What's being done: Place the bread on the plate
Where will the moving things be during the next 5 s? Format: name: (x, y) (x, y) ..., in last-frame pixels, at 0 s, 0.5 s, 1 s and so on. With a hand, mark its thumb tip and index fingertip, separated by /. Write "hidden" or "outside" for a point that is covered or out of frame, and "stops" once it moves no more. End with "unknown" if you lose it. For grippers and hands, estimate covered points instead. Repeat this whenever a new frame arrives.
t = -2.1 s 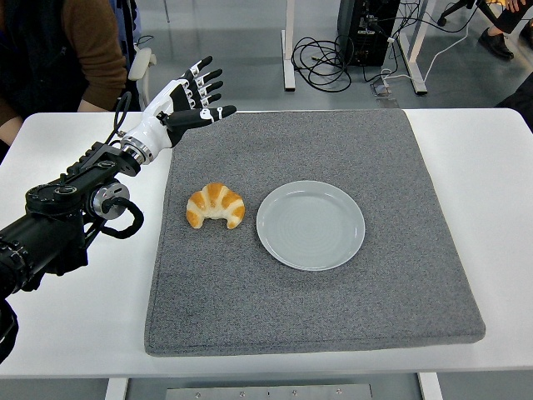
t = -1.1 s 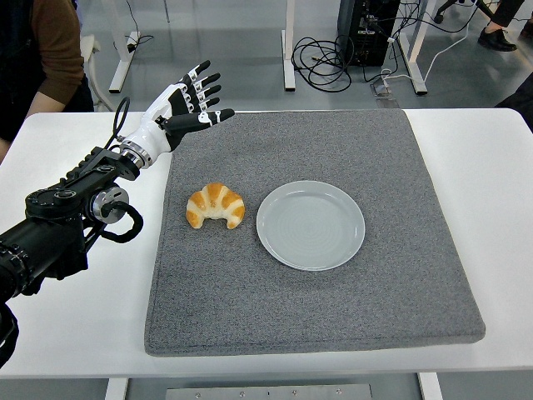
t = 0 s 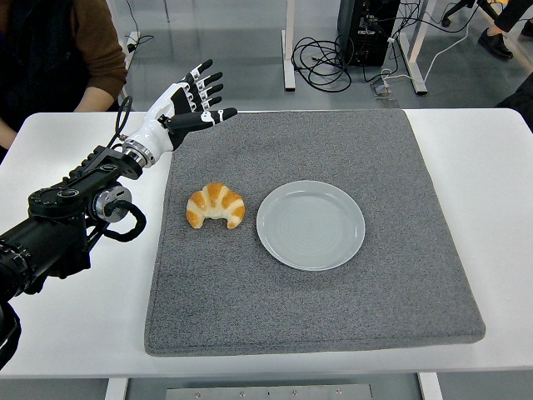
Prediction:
black and white robot hand: (236, 111)/(212, 62) (234, 109)/(214, 54) (234, 109)/(227, 36) (213, 146)/(229, 65) (183, 190)/(219, 114) (180, 207)/(222, 137) (197, 221)/(234, 153) (214, 225)/(250, 161) (223, 225)/(254, 167) (225, 222)/(251, 179) (224, 218)/(244, 194)

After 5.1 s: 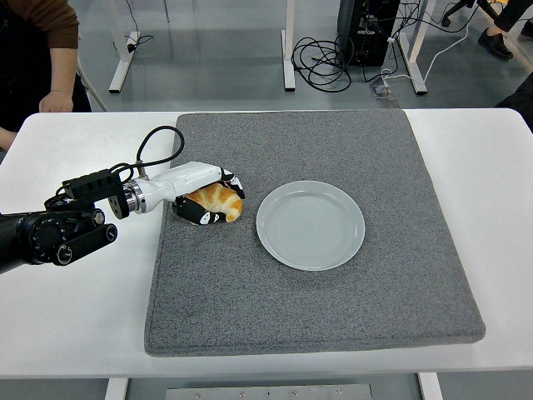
croissant: (213, 202) (195, 181) (174, 118) (165, 53) (236, 45) (292, 87) (305, 151) (304, 199) (294, 209) (278, 204) (280, 200)
black and white robot hand: (224, 217)/(243, 197) (206, 196)/(226, 176) (186, 134)/(207, 113) (182, 68)/(200, 46) (249, 63)/(273, 40) (302, 106)/(329, 86) (313, 168)/(340, 151) (311, 213)/(336, 198) (301, 222)/(325, 207) (286, 216)/(307, 200) (288, 213)/(310, 197)

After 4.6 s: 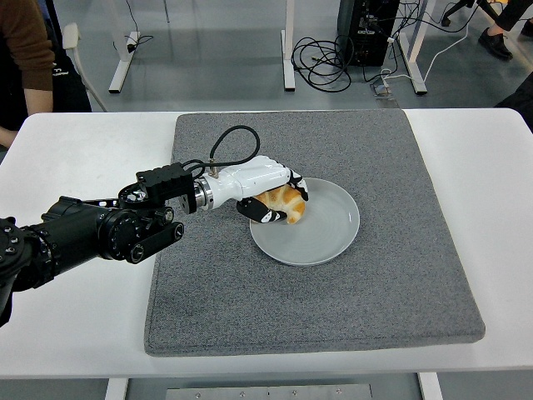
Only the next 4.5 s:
croissant: (277, 203) (281, 199) (292, 212) (297, 219) (300, 225) (299, 224) (301, 221) stops
black and white robot hand: (286, 216)/(306, 199) (289, 212)/(311, 196) (300, 225)/(322, 209) (304, 232)/(327, 217) (307, 238)/(332, 220) (307, 239)/(338, 206) (311, 231)/(342, 176) (320, 189)/(339, 118) (294, 129)/(292, 56) (241, 88)/(225, 23)

